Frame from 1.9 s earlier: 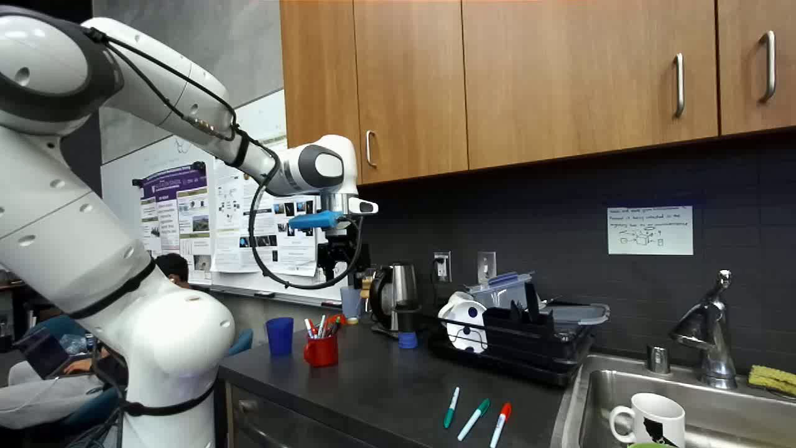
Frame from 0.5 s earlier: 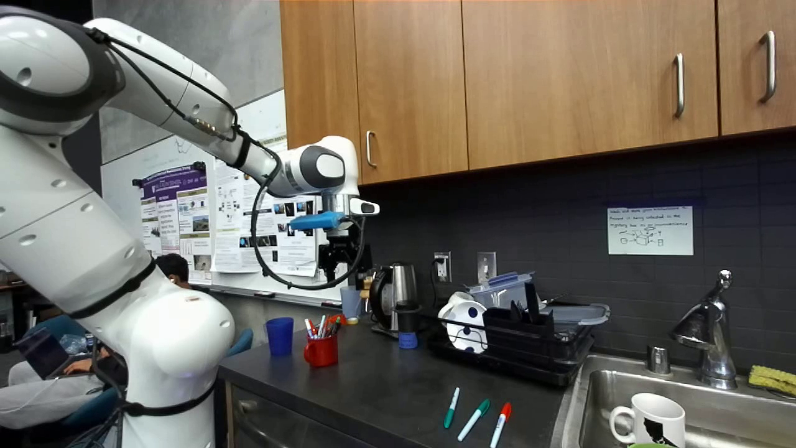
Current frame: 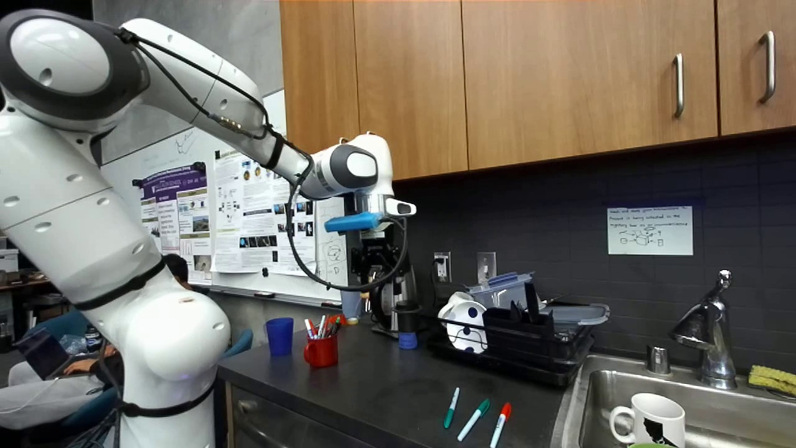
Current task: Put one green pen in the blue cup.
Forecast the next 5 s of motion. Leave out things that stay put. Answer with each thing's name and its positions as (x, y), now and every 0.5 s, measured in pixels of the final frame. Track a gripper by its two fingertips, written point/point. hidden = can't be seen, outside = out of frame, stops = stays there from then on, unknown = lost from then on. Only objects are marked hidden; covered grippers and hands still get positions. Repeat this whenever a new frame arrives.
gripper: (398, 296)/(367, 294) (448, 314)/(411, 311) (449, 315)/(411, 312) (449, 337)/(411, 333) (458, 371)/(419, 365) (469, 390)/(429, 384) (479, 397)/(438, 392) (486, 405)/(443, 398) (487, 407)/(444, 401) (480, 406)/(437, 401) (469, 389)/(428, 387)

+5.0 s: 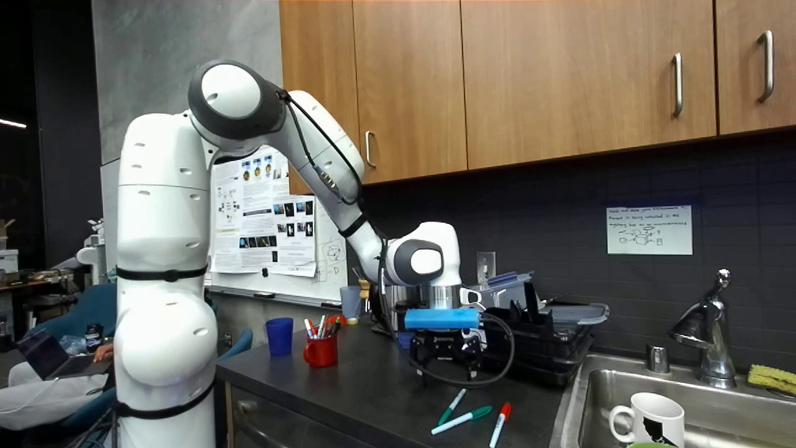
green pen A: (451, 406) (451, 406) (451, 406) (451, 406) (451, 407) (445, 406) (434, 404) (435, 401) (416, 379) (389, 357) (365, 327)
gripper: (469, 389)/(428, 387) (464, 387)/(424, 384) (464, 392)/(424, 389) (463, 401)/(422, 398) (460, 405)/(424, 402) (451, 403)/(429, 401) (441, 402)/(436, 401) (442, 400)/(437, 400) (427, 381)/(422, 381) (394, 357)/(389, 358) (369, 330)/(365, 332)

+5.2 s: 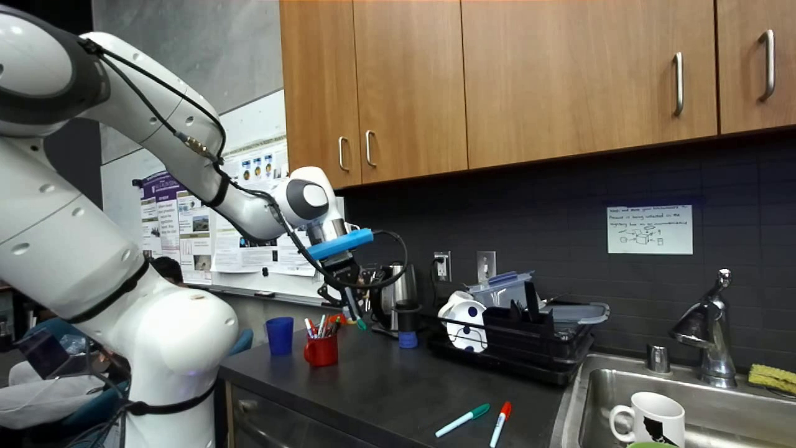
green pen A: (356, 315) (347, 310) (339, 306) (331, 301) (325, 295) (318, 289) (298, 295) (288, 299) (284, 300) (285, 295) (287, 290)
gripper: (361, 320)/(357, 321) (339, 307)/(335, 309) (337, 307)/(333, 309) (337, 307)/(333, 309) (327, 300)/(324, 302) (319, 289)/(317, 292) (299, 296)/(296, 298) (283, 301)/(280, 304) (283, 302)/(280, 304) (282, 296)/(279, 299) (288, 291)/(286, 293)

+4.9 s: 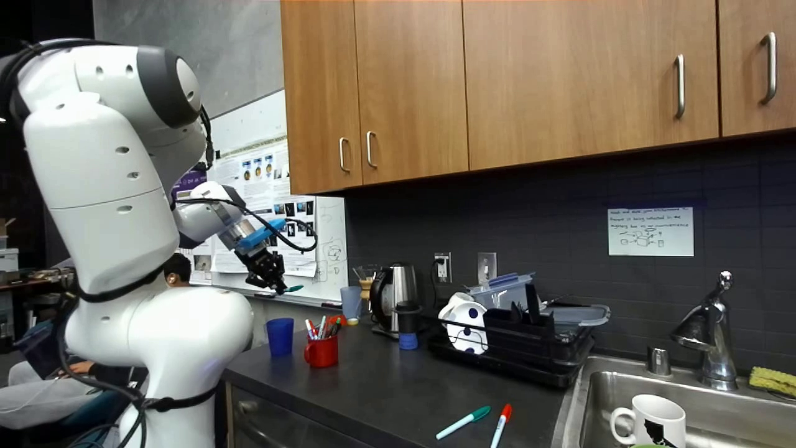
green pen A: (286, 290) (294, 289) (295, 292) (299, 294) (296, 300) (293, 305) (290, 305) (290, 305) (291, 306) (289, 311) (287, 330)
gripper: (286, 291)/(284, 293) (291, 291)/(289, 293) (295, 293)/(293, 295) (299, 297)/(298, 298) (294, 304)/(292, 306) (292, 309)/(291, 311) (290, 307)/(289, 309) (290, 308)/(289, 310) (291, 309)/(290, 311) (290, 308)/(286, 314) (289, 303)/(280, 315)

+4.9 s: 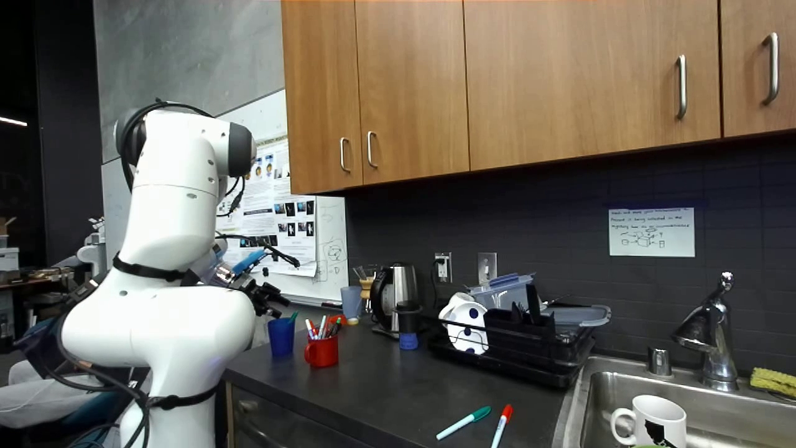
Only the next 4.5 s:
gripper: (290, 304)/(282, 315) (284, 305)/(273, 318) (274, 294)/(260, 308) (291, 287)/(271, 300) (309, 289)/(281, 301) (311, 291)/(283, 303) (322, 293)/(292, 304) (339, 296)/(309, 303) (348, 304)/(322, 306) (352, 307)/(327, 307)

